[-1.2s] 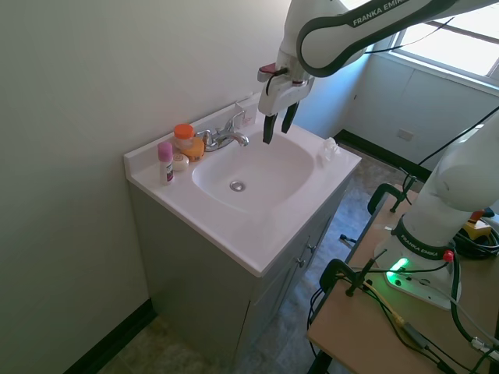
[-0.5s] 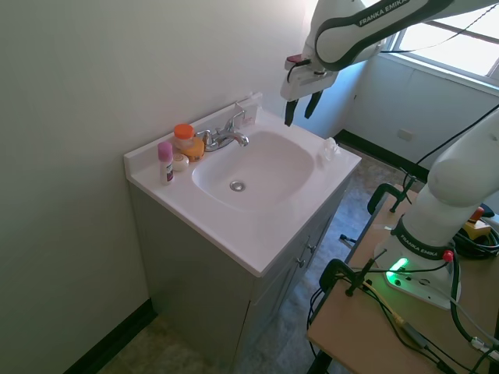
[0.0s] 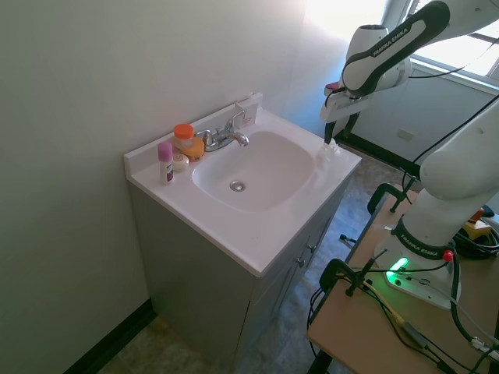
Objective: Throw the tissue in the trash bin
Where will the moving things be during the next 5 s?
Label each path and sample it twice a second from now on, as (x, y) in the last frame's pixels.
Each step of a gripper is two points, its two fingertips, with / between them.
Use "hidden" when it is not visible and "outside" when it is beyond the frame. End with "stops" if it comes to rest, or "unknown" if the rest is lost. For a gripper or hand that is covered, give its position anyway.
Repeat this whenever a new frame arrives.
crumpled white tissue: (331, 147) (331, 147) (330, 146) (329, 146) (328, 147) (327, 142) (327, 126) (324, 126) (324, 129) hidden hidden
gripper: (344, 133)/(327, 140) (340, 140)/(324, 147) (337, 145)/(321, 151) (332, 147)/(321, 151) (330, 148)/(326, 149) (328, 125)/(328, 125) (335, 105)/(335, 105) (328, 123)/(328, 123) (327, 124)/(324, 124) (332, 120)/(322, 120) (343, 111)/(326, 113)

